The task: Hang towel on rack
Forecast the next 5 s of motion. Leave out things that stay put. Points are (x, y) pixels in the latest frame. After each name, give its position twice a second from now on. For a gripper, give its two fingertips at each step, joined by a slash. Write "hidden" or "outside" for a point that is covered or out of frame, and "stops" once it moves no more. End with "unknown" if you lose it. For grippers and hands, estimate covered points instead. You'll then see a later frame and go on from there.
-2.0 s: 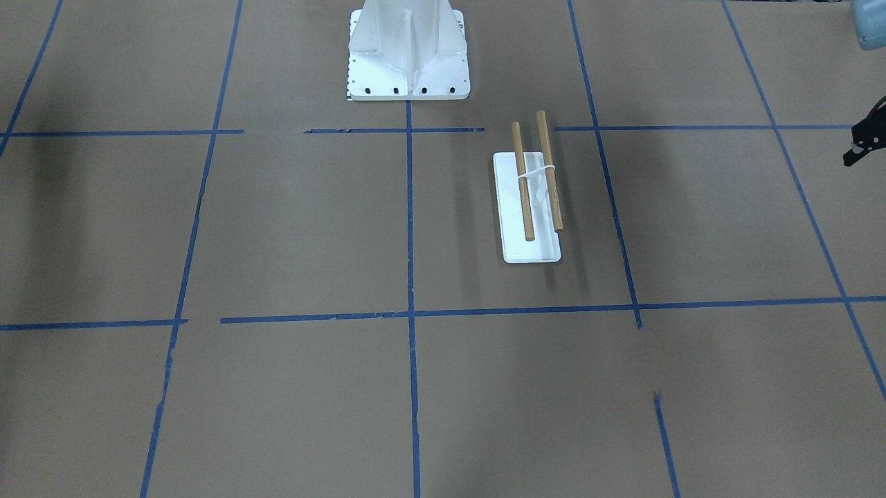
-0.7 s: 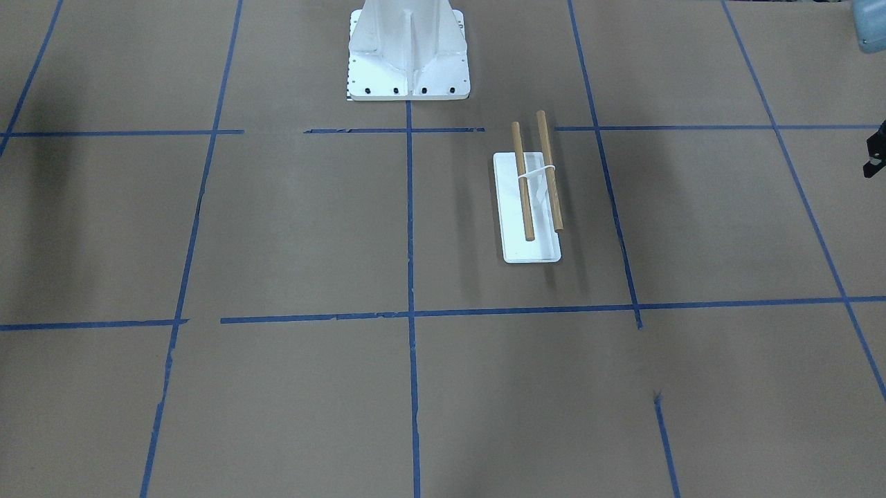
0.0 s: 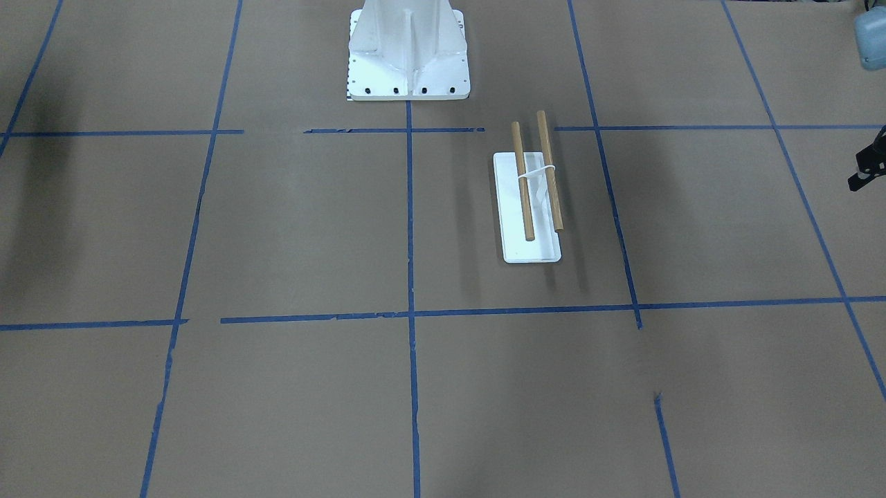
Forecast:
purple towel: hidden hidden hidden hidden hidden hidden (235, 193) (359, 169) (429, 157) stops
robot's left gripper: outside/(850, 188) outside/(846, 188) outside/(846, 188) outside/(846, 188) outside/(844, 187) (841, 199)/(792, 177) (696, 182)/(656, 165) (568, 171)/(524, 162) (493, 140)/(453, 145) (478, 129)/(440, 139) (464, 130)/(440, 136)
robot's right gripper: outside outside outside outside outside (29, 143)/(28, 143) (261, 115)/(260, 115) (403, 78)/(403, 78) (453, 77)/(452, 77) stops

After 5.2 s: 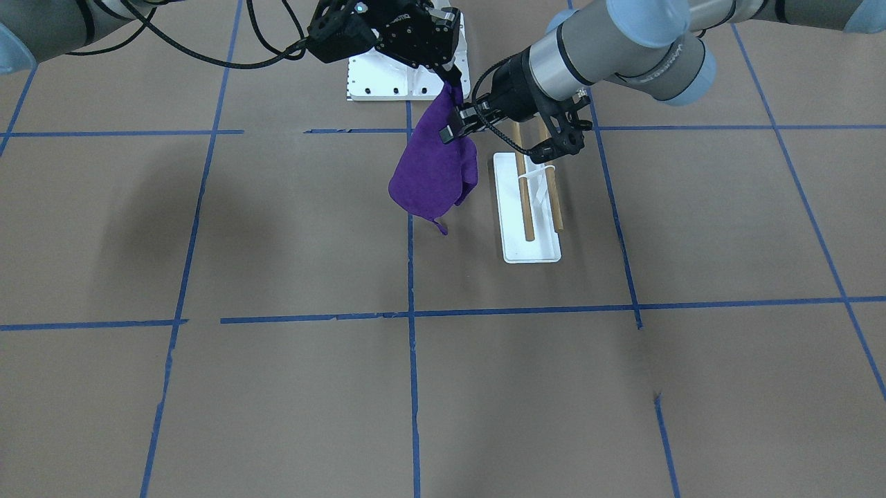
purple towel: (435, 163) (440, 162) (457, 164) (500, 177) (521, 183) (530, 187) stops
robot's left gripper: (456, 132)/(445, 134) (452, 132)/(450, 132) (468, 131)/(466, 131) (515, 126)/(514, 124) (553, 143)/(551, 142) (571, 158)/(570, 157) (595, 179)/(583, 169) (651, 201)/(613, 174) (797, 249)/(747, 222) outside/(877, 235) outside
robot's right gripper: (459, 78)/(458, 78) (459, 76)/(457, 76) (446, 47)/(406, 59) (388, 43)/(347, 55) (376, 48)/(336, 59) (372, 52)/(332, 61) (369, 53)/(329, 62) (320, 76)/(283, 80) (150, 130)/(111, 128) (3, 168)/outside outside

